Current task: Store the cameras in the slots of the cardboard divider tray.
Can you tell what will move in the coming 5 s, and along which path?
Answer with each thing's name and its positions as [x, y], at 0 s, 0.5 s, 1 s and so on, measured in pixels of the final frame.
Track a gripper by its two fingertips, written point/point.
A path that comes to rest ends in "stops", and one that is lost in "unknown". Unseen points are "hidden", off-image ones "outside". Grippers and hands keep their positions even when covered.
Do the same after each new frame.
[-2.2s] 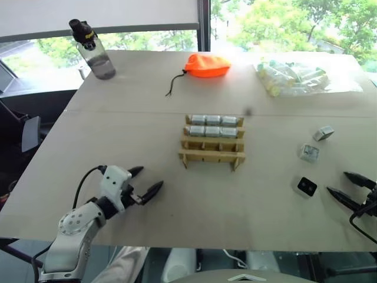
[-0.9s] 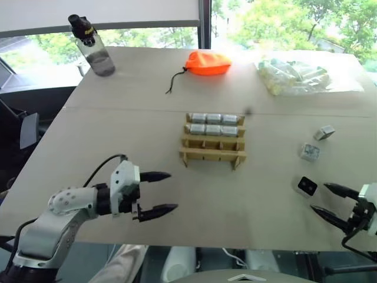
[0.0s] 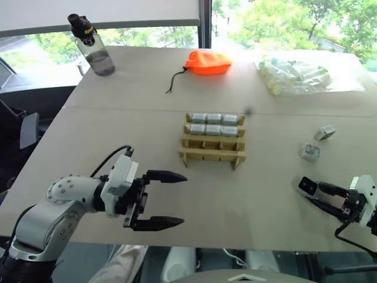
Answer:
small silver camera with black face: [307, 187] [290, 174] [238, 153] [215, 143] [202, 138] [199, 137] [197, 136] [196, 137] [196, 139] stops
left gripper: [188, 180]/[184, 221] [185, 165]/[188, 200] [193, 140]/[200, 167] [202, 132]/[205, 156] [203, 126]/[208, 148] [201, 126]/[207, 145] [200, 128]/[205, 143] [198, 130]/[204, 143] [198, 132]/[203, 144] [199, 131]/[201, 148] [197, 128]/[197, 155]
right gripper: [312, 183]/[305, 196] [295, 171]/[287, 184] [243, 145]/[240, 164] [219, 135]/[219, 151] [206, 131]/[208, 147] [213, 137]/[211, 158] [225, 145]/[219, 173] [249, 157]/[236, 185] [273, 169]/[256, 191] [279, 168]/[262, 188] [298, 158]/[279, 169]

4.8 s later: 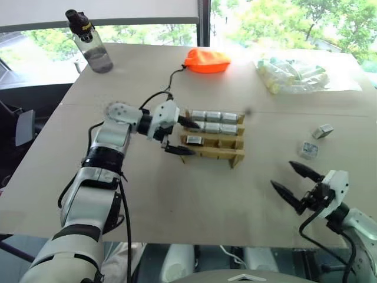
small silver cube camera: [309, 150] [309, 150] [308, 150] [293, 144] [256, 139] [231, 134] [221, 134] [219, 135] [212, 131] [210, 133] [211, 138]
left gripper: [200, 127]/[196, 153] [191, 130]/[198, 158] [188, 120]/[199, 150] [194, 113]/[202, 144] [211, 112]/[215, 141] [219, 117]/[218, 144] [221, 124]/[222, 141] [220, 126]/[223, 139] [211, 122]/[216, 135] [210, 124]/[214, 137] [213, 129]/[214, 141]
right gripper: [289, 162]/[270, 180] [312, 152]/[291, 152] [315, 149]/[297, 149] [300, 139]/[285, 146] [257, 131]/[253, 146] [229, 127]/[230, 140] [217, 127]/[218, 141] [218, 119]/[219, 143] [254, 148]/[241, 173] [264, 166]/[251, 193] [267, 165]/[254, 193]

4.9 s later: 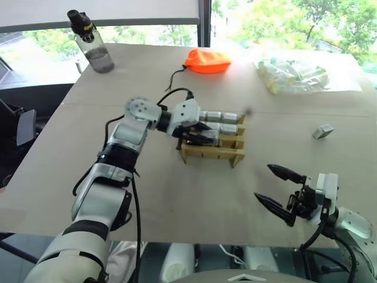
small silver camera with black face: [195, 141] hidden hidden hidden hidden [193, 139] [193, 139] [188, 140] stops
left gripper: [212, 129]/[214, 141] [214, 129]/[217, 141] [215, 131]/[219, 143] [214, 133]/[217, 146] [215, 128]/[218, 148] [216, 121]/[219, 149] [203, 119]/[209, 149] [199, 116]/[205, 147] [199, 116]/[206, 147] [201, 117]/[209, 147] [197, 118]/[205, 148]
right gripper: [267, 165]/[254, 193] [269, 166]/[255, 193] [271, 164]/[257, 191] [271, 163]/[257, 191] [291, 150]/[271, 165] [315, 133]/[289, 134] [322, 131]/[296, 128] [319, 128]/[298, 124] [317, 126]/[302, 122] [315, 125]/[301, 120] [280, 128]/[270, 131]

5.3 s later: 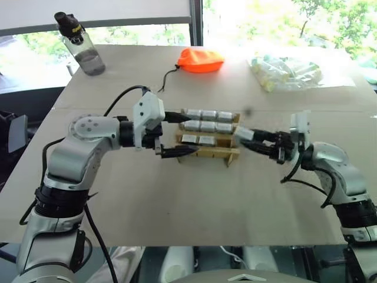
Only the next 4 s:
small silver cube camera: [243, 136] [231, 140] [227, 139] [224, 139] [225, 139] [226, 138] [225, 139] stops
left gripper: [191, 119]/[199, 149] [187, 119]/[193, 149] [183, 121]/[189, 151] [180, 121]/[186, 152] [182, 122]/[189, 152] [184, 121]/[190, 151] [185, 120]/[192, 151] [182, 123]/[189, 152] [167, 132]/[179, 157]
right gripper: [246, 131]/[240, 141] [232, 132]/[228, 149] [227, 130]/[225, 152] [223, 129]/[223, 154] [224, 130]/[224, 149] [226, 131]/[225, 145] [227, 131]/[226, 145] [235, 128]/[234, 149] [261, 130]/[258, 156]

